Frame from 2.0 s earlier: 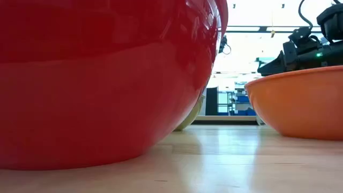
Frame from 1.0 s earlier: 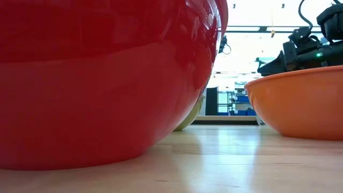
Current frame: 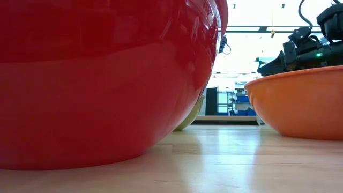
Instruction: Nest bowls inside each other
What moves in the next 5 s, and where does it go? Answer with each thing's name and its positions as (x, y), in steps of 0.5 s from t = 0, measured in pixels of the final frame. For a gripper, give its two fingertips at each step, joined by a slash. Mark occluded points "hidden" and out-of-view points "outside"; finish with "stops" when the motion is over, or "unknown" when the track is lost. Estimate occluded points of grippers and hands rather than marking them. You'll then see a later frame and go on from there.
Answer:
orange bowl: (303, 103) (303, 103) (303, 103) (303, 103) (303, 103) (303, 103) (298, 103) (279, 102) hidden hidden hidden
robot's left gripper: (92, 38)/(85, 31) (93, 30)/(86, 21) (93, 17)/(86, 7) (101, 5)/outside (104, 8)/outside (109, 22)/(105, 15) (109, 23)/(105, 15) (106, 19)/(102, 11) (102, 14)/(96, 5) outside outside
robot's right gripper: (258, 71)/(262, 74) (258, 71)/(262, 74) (260, 35)/(260, 44) (237, 35)/(239, 43) (251, 58)/(253, 60) (274, 83)/(273, 82) (277, 105)/(276, 104) (267, 87)/(267, 87) (223, 26)/(223, 26) (168, 7)/(169, 8) (148, 43)/(148, 44)

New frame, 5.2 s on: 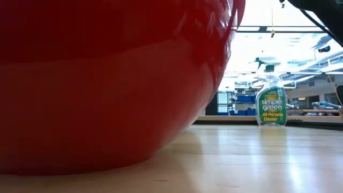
robot's left gripper: outside outside (87, 2)/outside (85, 11)/outside (84, 14)/(75, 3) (84, 13)/(75, 2) (85, 15)/(77, 4) (86, 12)/(78, 1) (88, 21)/(81, 11) (84, 56)/(74, 49) (47, 73)/(25, 68)
robot's right gripper: (147, 59)/(148, 60) (149, 44)/(158, 56) (185, 68)/(191, 70) (193, 89)/(200, 89) (190, 107)/(194, 107) (192, 96)/(192, 96) (191, 39)/(191, 39) (141, 8)/(142, 10) (148, 56)/(151, 60) (190, 41)/(195, 44) (205, 66)/(208, 66)

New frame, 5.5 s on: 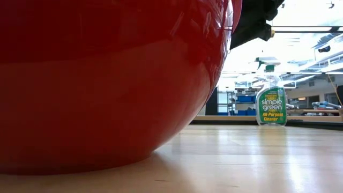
robot's left gripper: (59, 77)/(39, 76) (51, 104)/(31, 104) (35, 95)/(33, 95) (27, 50)/(27, 49) outside (140, 77)/(139, 77) (141, 53)/(124, 43) (102, 18)/(72, 5) (94, 5)/outside outside outside
robot's right gripper: (227, 40)/(230, 47) (222, 42)/(225, 48) (221, 40)/(223, 48) (217, 36)/(220, 44) (214, 34)/(217, 43) (215, 31)/(219, 40) (216, 31)/(219, 40) (209, 17)/(211, 28) (264, 43)/(261, 54) outside outside

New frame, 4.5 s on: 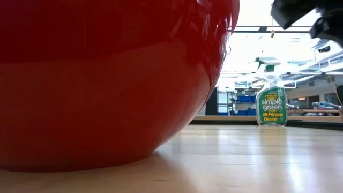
robot's left gripper: outside outside outside outside outside (88, 1)/outside (88, 2)/outside (88, 1)/outside outside outside (84, 24)/(72, 13)
robot's right gripper: outside outside outside (259, 10)/(260, 11) outside (119, 53)/(120, 54) (144, 72)/(150, 79) (164, 42)/(170, 48) (199, 46)/(202, 51) (239, 46)/(241, 51) (260, 61)/(262, 66)

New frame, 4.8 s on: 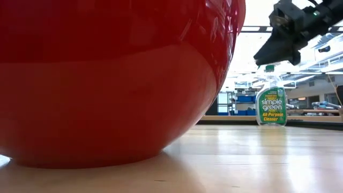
robot's left gripper: (86, 13)/(73, 2) (75, 18)/(59, 3) outside (74, 12)/outside (90, 12)/(82, 5) (91, 21)/(84, 16) stops
robot's right gripper: (254, 57)/(256, 62) (266, 65)/(267, 71) (271, 61)/(271, 67) (268, 47)/(267, 53) (264, 55)/(264, 59) stops

